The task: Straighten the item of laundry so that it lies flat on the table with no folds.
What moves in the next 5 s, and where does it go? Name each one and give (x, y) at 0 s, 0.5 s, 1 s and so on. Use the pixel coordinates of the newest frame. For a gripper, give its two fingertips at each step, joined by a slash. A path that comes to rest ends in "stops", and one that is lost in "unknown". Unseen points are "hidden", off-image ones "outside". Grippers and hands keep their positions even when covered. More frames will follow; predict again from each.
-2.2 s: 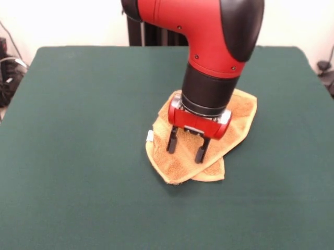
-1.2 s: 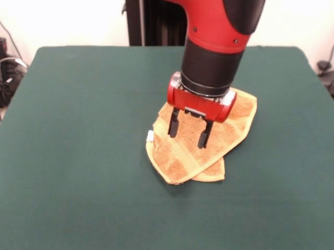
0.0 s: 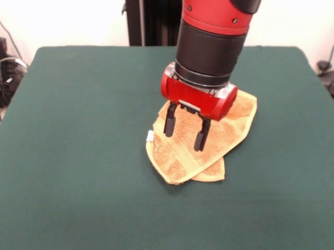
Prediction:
gripper: (193, 149)/(171, 137) (186, 148)/(165, 136) (186, 151)/(166, 138) (186, 157)/(168, 143) (188, 159)/(171, 145) (188, 161)/(172, 146) (191, 162)/(174, 147) (194, 162)/(177, 148) (194, 163)/(177, 149) (192, 169)/(177, 154) (192, 172)/(177, 158)

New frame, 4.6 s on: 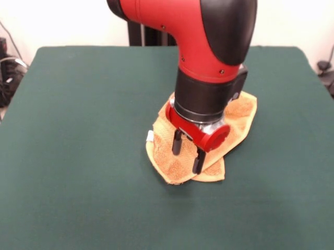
gripper: (192, 171)/(177, 157) (192, 172)/(177, 158) (192, 171)/(178, 157) (194, 173)/(180, 159) (193, 177)/(179, 162) (197, 177)/(183, 162) (201, 178)/(188, 162) (201, 182)/(187, 166) (196, 186)/(183, 171) stops

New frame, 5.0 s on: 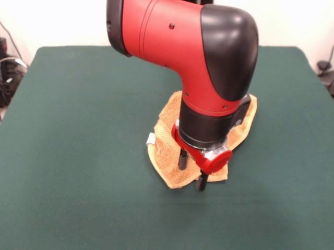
orange towel: (200, 135) (200, 135) (200, 135) (200, 135) (200, 136) (199, 138) (198, 141) stops
gripper: (195, 188)/(182, 172) (184, 180)/(184, 180) (184, 180)/(184, 180) (184, 180)/(184, 180) (184, 181)/(184, 181) (187, 187)/(187, 187) (189, 190)/(189, 190) (190, 193)/(190, 193) (196, 199)/(187, 189) (198, 204)/(183, 187) (195, 205)/(180, 189)

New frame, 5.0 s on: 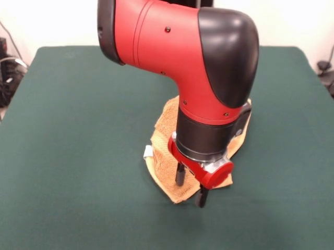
gripper: (195, 205)/(180, 188) (192, 204)/(181, 191) (188, 202)/(188, 202) (188, 203)/(188, 203) (188, 203)/(188, 203) (188, 203)/(188, 203) (192, 208)/(183, 199) (194, 212)/(179, 196) (196, 214)/(180, 197) (199, 210)/(182, 193) (200, 208)/(183, 191)

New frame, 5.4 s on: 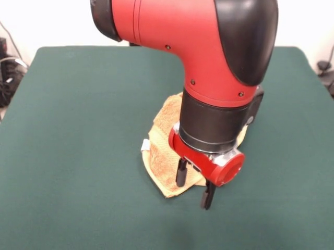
gripper: (199, 207)/(182, 190) (199, 204)/(181, 187) (192, 211)/(174, 195) (183, 208)/(166, 193) (188, 189)/(172, 174) (190, 186)/(173, 171) (191, 185)/(174, 170) (192, 181)/(174, 166) (199, 180)/(180, 165) (205, 182)/(186, 168) (188, 180)/(171, 166)

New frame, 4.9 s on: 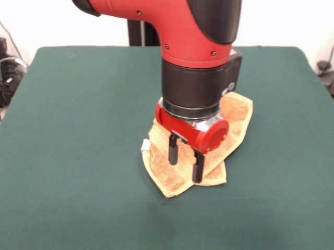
gripper: (197, 182)/(179, 167) (187, 178)/(171, 164) (185, 176)/(168, 163) (189, 175)/(171, 161) (192, 167)/(175, 154) (186, 164)/(169, 153) (178, 163)/(162, 152) (176, 162)/(159, 152) (176, 160)/(159, 150) (181, 144)/(166, 133) (181, 137)/(165, 126)

